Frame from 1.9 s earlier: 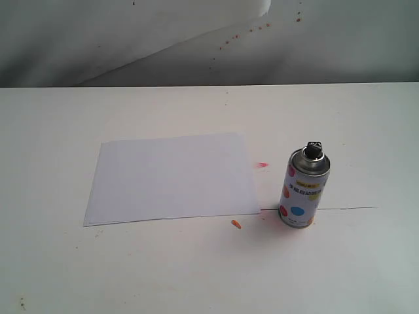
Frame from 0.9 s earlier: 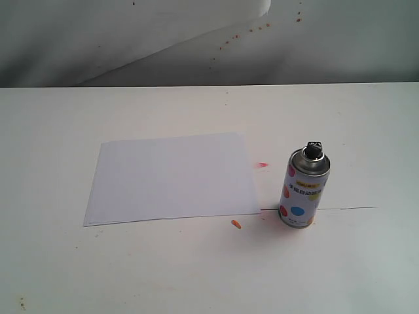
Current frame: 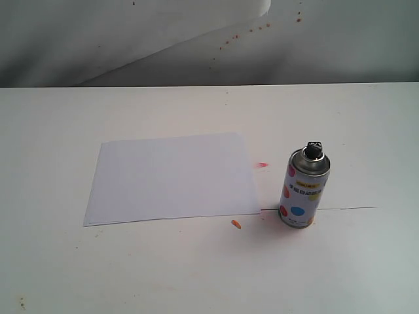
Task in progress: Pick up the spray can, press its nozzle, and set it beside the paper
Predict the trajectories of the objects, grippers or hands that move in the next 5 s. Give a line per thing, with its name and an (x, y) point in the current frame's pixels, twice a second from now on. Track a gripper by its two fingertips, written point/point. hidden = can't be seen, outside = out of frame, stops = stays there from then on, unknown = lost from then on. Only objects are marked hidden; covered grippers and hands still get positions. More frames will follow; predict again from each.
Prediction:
robot's right gripper: outside outside outside outside (404, 162)/(404, 162) (403, 171)/(403, 171) (407, 209)/(407, 209) (396, 207)/(396, 207) (367, 207)/(367, 207) (312, 224)/(358, 212) (291, 196)/(340, 181)

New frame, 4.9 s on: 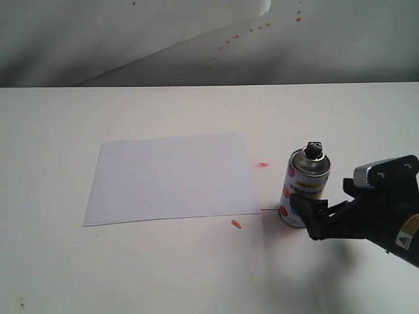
spray can with colored dots: (304, 187) (304, 187) (303, 186) (302, 184) (300, 183) (305, 156) (295, 109) (274, 76) (274, 75) (279, 88) (280, 109)
robot's right gripper: (294, 199)/(345, 184) (276, 199)/(321, 180) (272, 205)/(314, 182) (265, 193)/(303, 170) (274, 191)/(299, 176) (277, 187)/(303, 171) (272, 113)/(299, 93) (248, 93)/(276, 75) (246, 93)/(275, 77) (257, 105)/(285, 85) (270, 123)/(293, 94)

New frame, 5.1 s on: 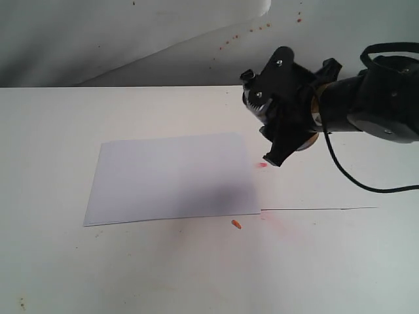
spray can with colored dots: (280, 113) (257, 128) (241, 140) (232, 139) (227, 133) (225, 134) (225, 134) (225, 135) (226, 139) (229, 143) (229, 147)
robot's left gripper: outside outside outside outside outside outside outside (9, 136)/(9, 136) (101, 108)/(101, 108) (180, 106)/(180, 106) (192, 122)/(192, 122)
robot's right gripper: (267, 130)/(287, 98) (250, 139)/(262, 106) (242, 162)/(248, 130) (231, 158)/(239, 128) (225, 152)/(235, 122) (221, 154)/(232, 125) (222, 155)/(233, 125) (221, 155)/(233, 126) (223, 158)/(233, 129) (229, 163)/(235, 132) (230, 168)/(236, 138)

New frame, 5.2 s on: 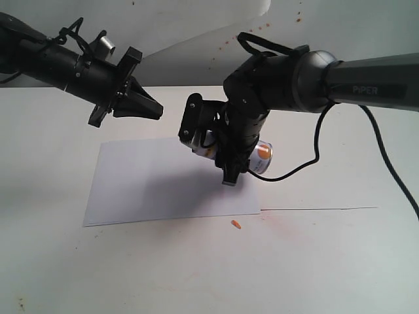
spray can with colored dots: (229, 148) (229, 148) (230, 148) (232, 146) (233, 143) (235, 119) (236, 61) (272, 47) (322, 95) (315, 115) (297, 109)
robot's left gripper: (192, 124)/(192, 124) (203, 137)/(203, 137) (213, 143)/(213, 143) (213, 147)/(213, 147) (162, 109)/(162, 109) (50, 45)/(50, 45) outside outside outside stops
robot's right gripper: (229, 167)/(235, 137) (229, 167)/(235, 136) (230, 167)/(235, 136) (232, 168)/(237, 138) (230, 166)/(235, 136) (238, 145)/(254, 119) (216, 81)/(243, 61) (244, 32)/(284, 15) (303, 109)/(344, 100) (291, 135)/(326, 128) (280, 107)/(313, 102)

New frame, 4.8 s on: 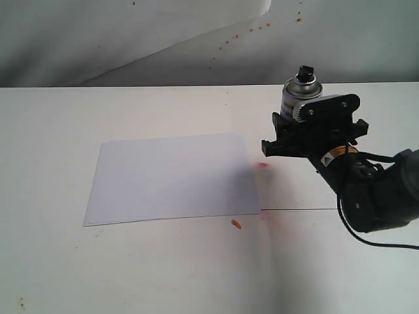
spray can with colored dots: (299, 111) (293, 107) (282, 120) (281, 124) stops
robot's right gripper: (277, 117)/(310, 109) (271, 112)/(300, 104) (261, 127)/(287, 118) (257, 128)/(290, 117) (253, 113)/(291, 97) (287, 18)/(325, 4) outside outside outside outside outside

